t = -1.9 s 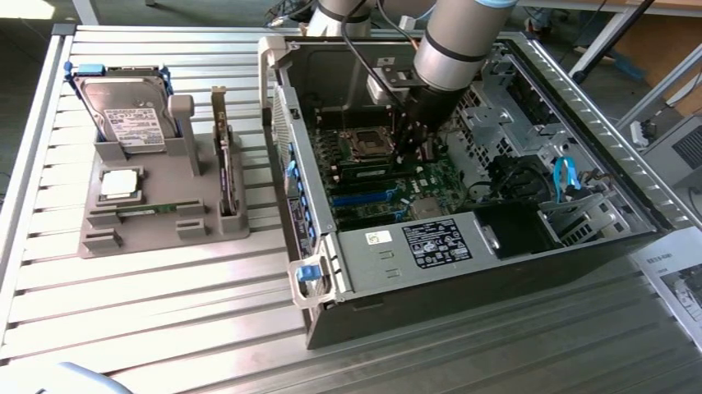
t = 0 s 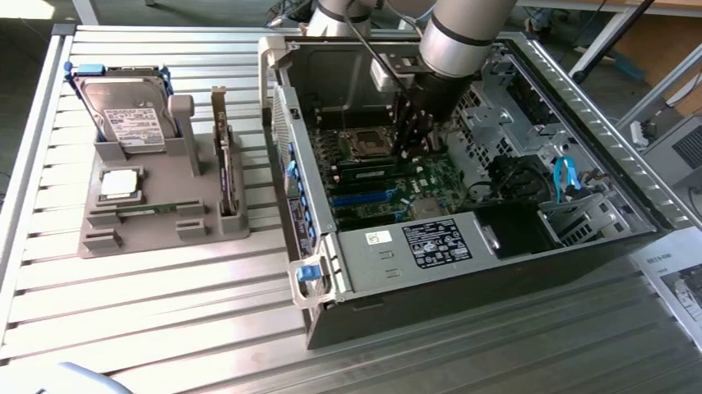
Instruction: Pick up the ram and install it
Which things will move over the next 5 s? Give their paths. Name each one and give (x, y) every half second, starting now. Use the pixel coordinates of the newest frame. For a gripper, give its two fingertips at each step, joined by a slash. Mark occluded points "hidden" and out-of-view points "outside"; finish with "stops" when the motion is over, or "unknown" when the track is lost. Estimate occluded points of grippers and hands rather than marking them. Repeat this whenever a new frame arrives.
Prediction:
black robot gripper: (400, 163)/(395, 156) (403, 159)/(396, 152) (405, 155)/(398, 148) (407, 152)/(399, 144) (409, 149)/(400, 140) (410, 146)/(401, 137) (412, 141)/(403, 132) (415, 136)/(405, 127) (417, 131)/(407, 122) (419, 126)/(408, 117) (421, 122)/(410, 113)

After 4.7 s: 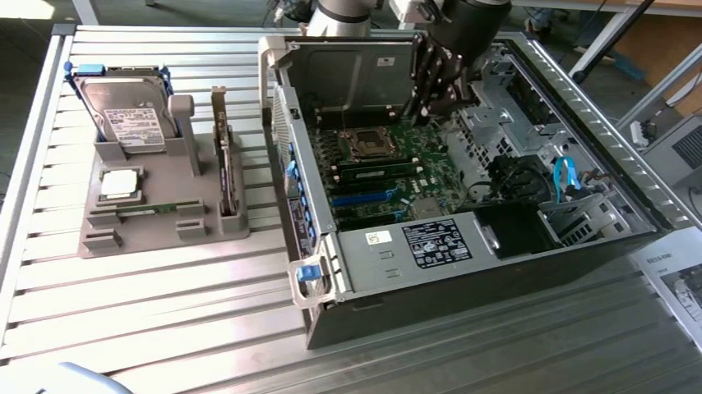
black robot gripper: (420, 124)/(409, 115) (422, 120)/(411, 112) (424, 117)/(413, 108) (425, 113)/(415, 105) (426, 112)/(416, 104) (426, 112)/(416, 103) (427, 112)/(417, 103) (433, 111)/(423, 103) (439, 110)/(430, 102) (446, 110)/(437, 102) (451, 109)/(442, 102)

